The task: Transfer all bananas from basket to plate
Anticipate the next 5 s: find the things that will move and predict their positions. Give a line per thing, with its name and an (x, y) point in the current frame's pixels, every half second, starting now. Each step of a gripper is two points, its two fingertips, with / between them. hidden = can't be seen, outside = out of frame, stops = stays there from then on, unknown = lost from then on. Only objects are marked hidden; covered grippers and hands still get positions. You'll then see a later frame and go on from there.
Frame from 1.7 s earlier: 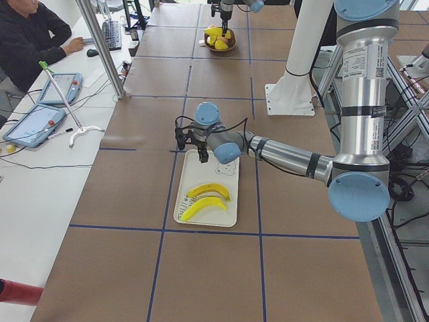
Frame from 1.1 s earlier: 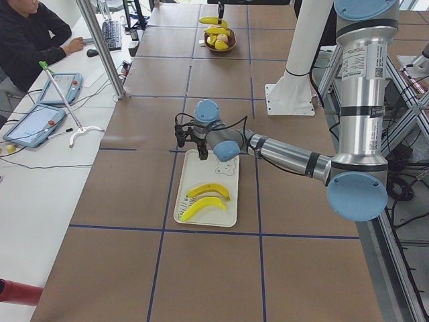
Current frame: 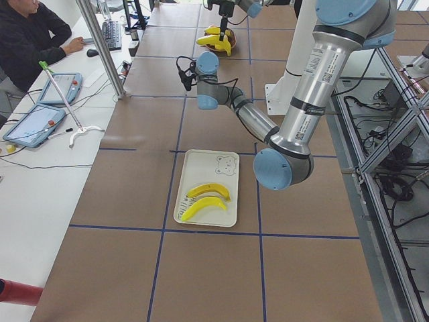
yellow banana: (215, 42) (221, 48) (227, 54) (227, 54) (227, 54) (228, 54) (221, 59) (215, 84) (209, 124) (204, 156) (204, 169)
robot's left gripper: (204, 89)/(196, 72) (209, 71)/(202, 54) (214, 65)/(208, 49) (222, 63)/(216, 46) (224, 60)/(218, 45) (222, 58)/(219, 50) (217, 59)/(215, 52) (203, 84)/(200, 78) (199, 128)/(196, 122) (200, 161)/(199, 154) (199, 174)/(198, 167)
robot's right gripper: (220, 41)/(220, 42) (231, 51)/(230, 53) (233, 52)/(232, 54) (233, 52)/(232, 54) (233, 52)/(232, 55) (233, 51)/(232, 54) (234, 45)/(232, 51) (232, 41)/(231, 46) (226, 38)/(225, 41) (220, 37)/(221, 40) (218, 37)/(219, 39)

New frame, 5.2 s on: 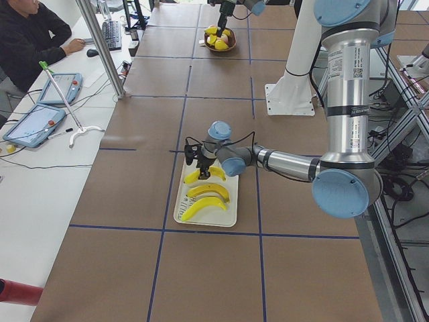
yellow banana: (217, 32) (217, 32) (217, 32) (217, 32) (217, 32) (217, 32) (217, 31) (217, 31) (214, 27) (211, 21) (207, 15)
robot's left gripper: (199, 177)/(198, 169) (207, 168)/(204, 151) (207, 144)/(204, 127) (206, 137)/(202, 120) (207, 134)/(204, 117) (207, 132)/(204, 115) (208, 130)/(204, 113) stops
robot's right gripper: (217, 36)/(218, 38) (214, 32)/(216, 33) (216, 27)/(216, 23) (219, 26)/(217, 20) (223, 30)/(220, 22) (225, 33)/(221, 25) (225, 34)/(222, 27) (225, 34)/(222, 28) (223, 32)/(222, 29) (219, 22)/(218, 20) (215, 16)/(213, 15)

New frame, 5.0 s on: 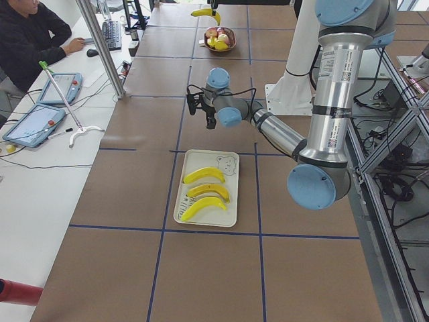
yellow banana: (207, 14) (213, 31) (219, 47) (223, 56) (225, 56) (227, 57) (227, 57) (227, 57) (225, 62) (214, 87) (205, 111)
robot's left gripper: (208, 128)/(205, 111) (206, 107)/(200, 90) (208, 84)/(201, 67) (214, 70)/(208, 53) (221, 66)/(215, 50) (221, 66)/(216, 49) (221, 65)/(216, 52) (220, 61)/(218, 55) (217, 63)/(215, 57) (206, 82)/(204, 76) (198, 119)/(197, 113)
robot's right gripper: (214, 16)/(213, 15) (209, 26)/(209, 26) (219, 49)/(219, 50) (231, 58)/(231, 60) (234, 59)/(233, 61) (234, 59)/(233, 61) (234, 59)/(234, 61) (234, 57)/(234, 60) (236, 51)/(234, 56) (237, 46)/(235, 51) (231, 44)/(230, 48)

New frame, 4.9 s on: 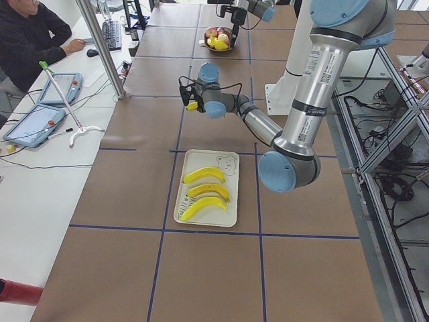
yellow banana: (204, 107) (207, 130) (209, 152) (209, 155) (209, 157) (208, 160) hidden hidden hidden hidden (208, 160)
robot's left gripper: (199, 110)/(197, 105) (201, 143)/(199, 137) (200, 157)/(199, 151) (202, 160)/(198, 148) (199, 153)/(197, 138) (184, 163)/(188, 147) (177, 194)/(184, 173) (185, 219)/(192, 195) (193, 232)/(196, 208) (197, 240)/(199, 215) (197, 242)/(199, 217)
robot's right gripper: (232, 44)/(231, 48) (228, 43)/(227, 47) (227, 43)/(227, 47) (224, 42)/(225, 46) (215, 40)/(215, 39) (206, 28)/(204, 22) (200, 8)/(197, 3) outside outside outside outside

